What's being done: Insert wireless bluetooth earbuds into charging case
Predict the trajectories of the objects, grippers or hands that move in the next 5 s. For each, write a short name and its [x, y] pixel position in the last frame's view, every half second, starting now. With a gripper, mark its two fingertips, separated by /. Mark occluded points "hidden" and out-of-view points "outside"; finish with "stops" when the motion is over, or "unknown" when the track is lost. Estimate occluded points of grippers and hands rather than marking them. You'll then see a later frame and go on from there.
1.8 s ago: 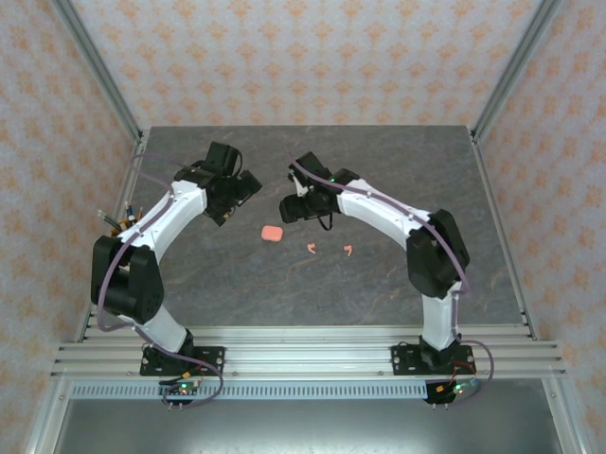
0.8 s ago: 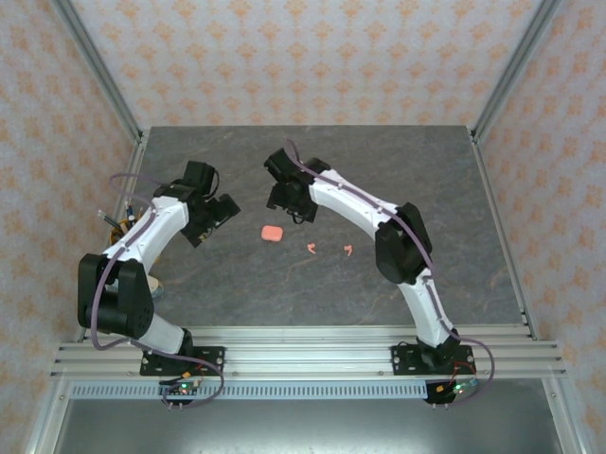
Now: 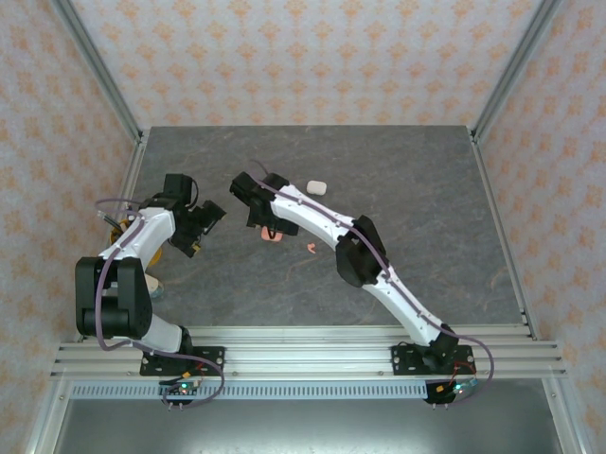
pink earbud charging case: [272, 234] [272, 234] [271, 234] [271, 232] [271, 224] [269, 219] [268, 218] [260, 216] [248, 214] stops
left gripper: [193, 256]/[225, 215] [195, 256]/[227, 214] [196, 255]/[228, 213] [198, 259]/[229, 217] [211, 265]/[242, 226] [229, 254]/[257, 221] [239, 247]/[264, 219] [248, 240]/[269, 217] [245, 231]/[265, 208] [231, 224]/[254, 196] [231, 221]/[258, 193]
right gripper: [249, 227]/[294, 236] [250, 232]/[292, 239] [254, 234]/[287, 240] [259, 230]/[283, 237] [262, 218]/[282, 228] [262, 212]/[281, 224] [260, 209]/[280, 223] [261, 206]/[280, 222] [262, 200]/[284, 218] [265, 197]/[296, 217] [275, 203]/[312, 223]

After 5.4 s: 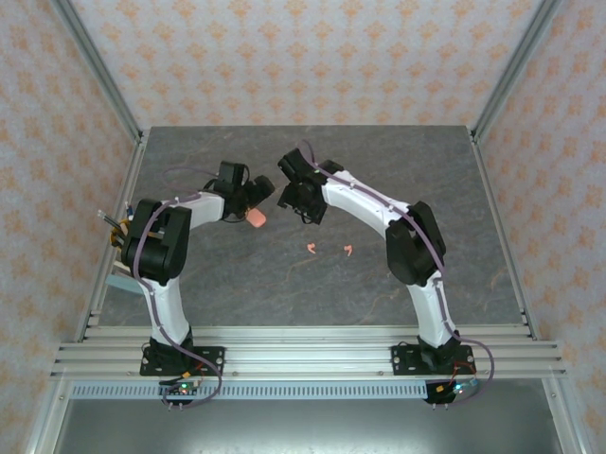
pink earbud charging case: [256, 218] [273, 234] [276, 236] [276, 236] [276, 236] [276, 236] [276, 236] [275, 236] [281, 235] [283, 224] [281, 217]
left gripper: [246, 214]/[274, 187] [261, 233]/[286, 204] [246, 233]/[275, 201] [207, 231]/[233, 193] [194, 236]/[220, 195] [195, 238]/[221, 197] [196, 242]/[222, 199] [196, 243]/[223, 201] [200, 249]/[225, 207] [223, 255]/[250, 221] [242, 250]/[265, 223]
right gripper: [279, 204]/[316, 224] [287, 203]/[324, 226] [283, 207]/[326, 230] [257, 222]/[306, 231] [254, 235]/[301, 233] [256, 239]/[296, 236] [260, 239]/[292, 238] [262, 238]/[287, 238] [270, 234]/[294, 236] [273, 219]/[295, 228] [272, 210]/[292, 223]

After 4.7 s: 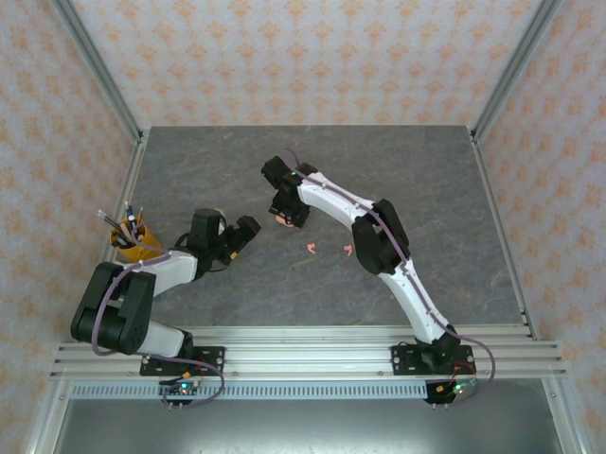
pink earbud charging case: [284, 219] [279, 216] [275, 214] [275, 214] [275, 213] [275, 210] [277, 207] [280, 215] [282, 211] [285, 209] [288, 206]
left gripper: [233, 258]/[260, 226] [248, 245]/[268, 221] [259, 235]/[274, 216] [266, 228]/[278, 213] [272, 221]/[279, 211] [272, 216]/[279, 208] [276, 213]/[281, 207] [281, 221]/[283, 218] [284, 217]/[286, 213] [286, 214]/[288, 211] [289, 212]/[291, 208]
right gripper: [275, 214]/[295, 224] [270, 208]/[290, 222] [267, 205]/[287, 221] [266, 204]/[287, 222] [266, 202]/[287, 222] [272, 194]/[296, 217] [295, 180]/[325, 205] [293, 200]/[317, 212] [288, 206]/[307, 218] [293, 207]/[310, 218] [299, 208]/[313, 219]

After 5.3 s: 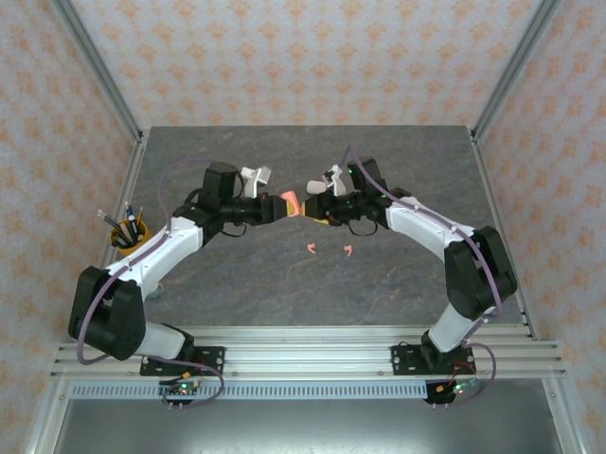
pink earbud charging case: [290, 204] [295, 207] [299, 204] [303, 203] [305, 202] [305, 202] [310, 202] [317, 200] [319, 194] stops
left gripper: [291, 210]/[293, 206] [295, 212]/[297, 209] [299, 209]/[301, 205] [303, 207]/[305, 204] [305, 207]/[306, 204] [305, 207]/[307, 204] [306, 208]/[309, 203] [297, 206]/[302, 199] [279, 205]/[283, 197] [261, 206]/[266, 198] [262, 210]/[267, 202]
right gripper: [302, 209]/[314, 219] [309, 202]/[321, 212] [310, 201]/[320, 212] [311, 202]/[319, 211] [312, 204]/[318, 211] [313, 204]/[316, 210] [316, 205]/[318, 209] [322, 201]/[324, 206] [324, 195]/[326, 201] [322, 190]/[324, 196] [317, 191]/[321, 199]

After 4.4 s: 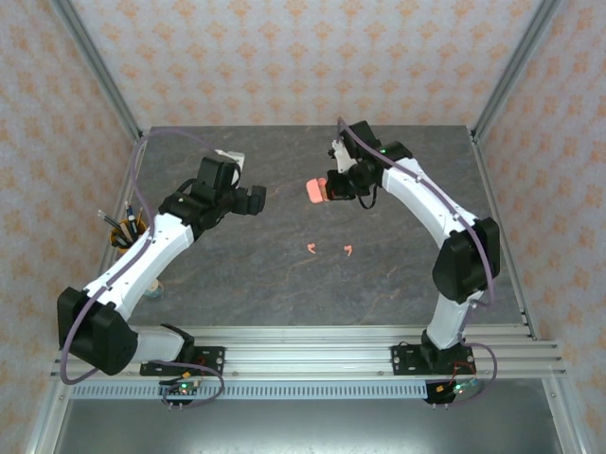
pink earbud charging case: [318, 190] [315, 194] [312, 198] [312, 198] [309, 199] [311, 196] [311, 195] [316, 195] [314, 197] stops
left gripper: [261, 205]/[266, 197] [262, 209]/[267, 201] [262, 214]/[267, 205] [267, 203]/[273, 194] [279, 210]/[285, 202] [285, 211]/[290, 204] [290, 206]/[294, 200] [267, 196]/[291, 172] [270, 213]/[285, 199] [271, 220]/[282, 222] [266, 196]/[287, 224]
right gripper: [323, 189]/[325, 196] [318, 191]/[321, 199] [313, 193]/[318, 201] [313, 192]/[318, 202] [311, 192]/[315, 202] [312, 192]/[317, 201] stops

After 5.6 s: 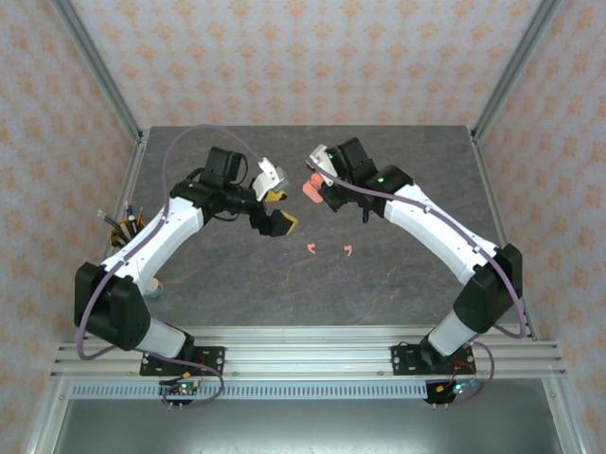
pink earbud charging case: [314, 188] [316, 186] [311, 188] [304, 189] stops
left gripper: [286, 196]/[296, 225] [290, 193]/[299, 222] [291, 191]/[300, 219] [294, 186]/[300, 216] [292, 192]/[294, 219] [292, 192]/[294, 218] [293, 187]/[296, 214] [295, 183]/[299, 209] [297, 179]/[302, 206] [299, 180]/[305, 206] [300, 182]/[307, 205]
right gripper: [316, 179]/[321, 192] [317, 178]/[322, 192] [312, 180]/[318, 194] [306, 182]/[312, 196] [305, 186]/[312, 200] stops

